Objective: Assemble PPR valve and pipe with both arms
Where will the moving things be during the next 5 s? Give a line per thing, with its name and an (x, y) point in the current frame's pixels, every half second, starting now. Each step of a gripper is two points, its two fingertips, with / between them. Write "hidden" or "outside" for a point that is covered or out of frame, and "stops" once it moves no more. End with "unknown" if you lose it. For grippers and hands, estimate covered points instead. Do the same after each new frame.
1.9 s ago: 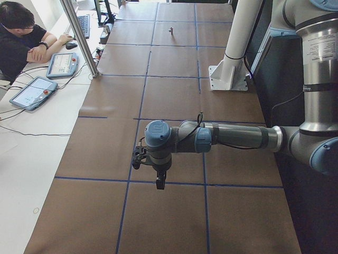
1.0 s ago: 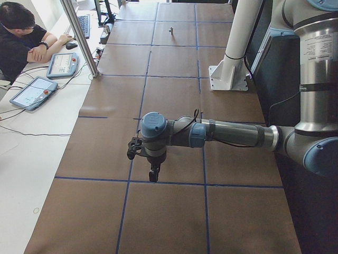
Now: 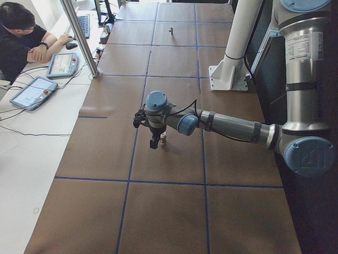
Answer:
brass and white PPR valve: (163, 139) (163, 139) (163, 139) (163, 139) (163, 138) (162, 138) (162, 137) (160, 128) (158, 109) (159, 90) (163, 79)
robot's left gripper: (155, 147)/(161, 133) (165, 135)/(167, 122) (163, 136)/(165, 123) (161, 139)/(163, 126) (162, 140)/(163, 128) (162, 140)/(163, 130) (162, 136)/(163, 131) (160, 129)/(161, 124) (154, 108)/(155, 103) (160, 84)/(159, 81) (165, 71)/(164, 68)

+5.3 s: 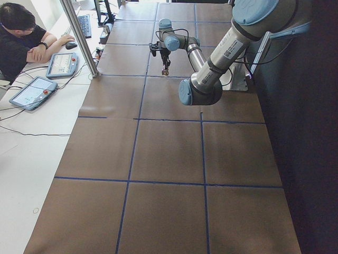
robot's left gripper: (167, 70)/(165, 67) (168, 71)/(167, 68) (169, 72)/(167, 67) (170, 73)/(168, 65) (166, 88)/(168, 78) (149, 124)/(157, 113) (146, 173)/(153, 156) (149, 183)/(156, 164) stops
robot's right gripper: (179, 3)/outside (179, 3)/outside (179, 3)/outside (179, 3)/outside (178, 4)/(176, 0) (176, 5)/(174, 2) (173, 12)/(171, 8) (173, 24)/(172, 20) (172, 31)/(171, 26) stops

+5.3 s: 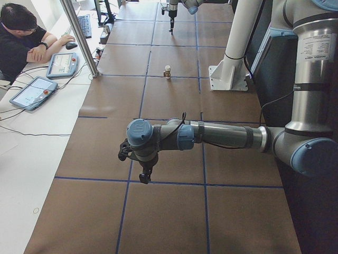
small metal pipe fitting: (171, 31) (170, 31) (169, 33) (165, 38) (163, 44) (165, 51) (167, 58) (168, 61) (168, 63) stops
robot's left gripper: (149, 180)/(156, 161) (149, 179)/(156, 160) (152, 181)/(158, 162) (155, 186)/(160, 166) stops
robot's right gripper: (173, 32)/(173, 28) (173, 32)/(173, 30) (170, 33)/(170, 32) (163, 36)/(164, 34) (164, 45)/(166, 44) (167, 52)/(169, 51) (167, 59)/(170, 57) (169, 62)/(171, 60) (168, 63)/(171, 61) stops

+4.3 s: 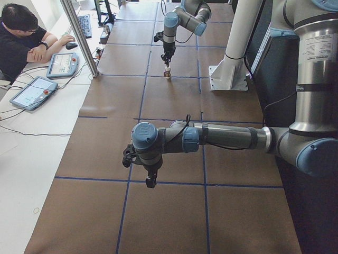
robot's right gripper: (168, 64)/(170, 62) (168, 65)/(170, 62) (168, 65)/(170, 62) (167, 65)/(170, 63) (168, 65)/(170, 63) (169, 66)/(171, 64) (169, 66)/(172, 64) (169, 66)/(171, 64) (168, 67)/(173, 63) (166, 67)/(173, 60) (159, 59)/(164, 51)

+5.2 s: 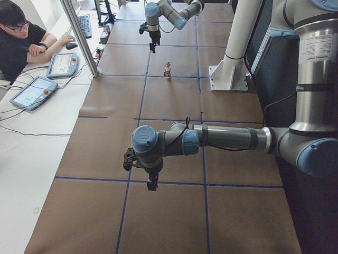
robot's left gripper: (156, 186)/(159, 167) (155, 186)/(159, 167) (154, 186)/(159, 166) (155, 186)/(159, 166) (157, 188)/(161, 169) (160, 192)/(164, 173) (166, 197)/(169, 177) (166, 197)/(169, 177) (165, 196)/(168, 176) (164, 196)/(168, 176) (163, 194)/(167, 174)
robot's right gripper: (156, 54)/(160, 46) (152, 33)/(153, 26) (162, 14)/(161, 8) (172, 7)/(171, 2) (175, 7)/(174, 2) (176, 7)/(174, 2) (176, 7)/(174, 2) (176, 7)/(175, 3) (177, 8)/(176, 3) (176, 3)/outside outside

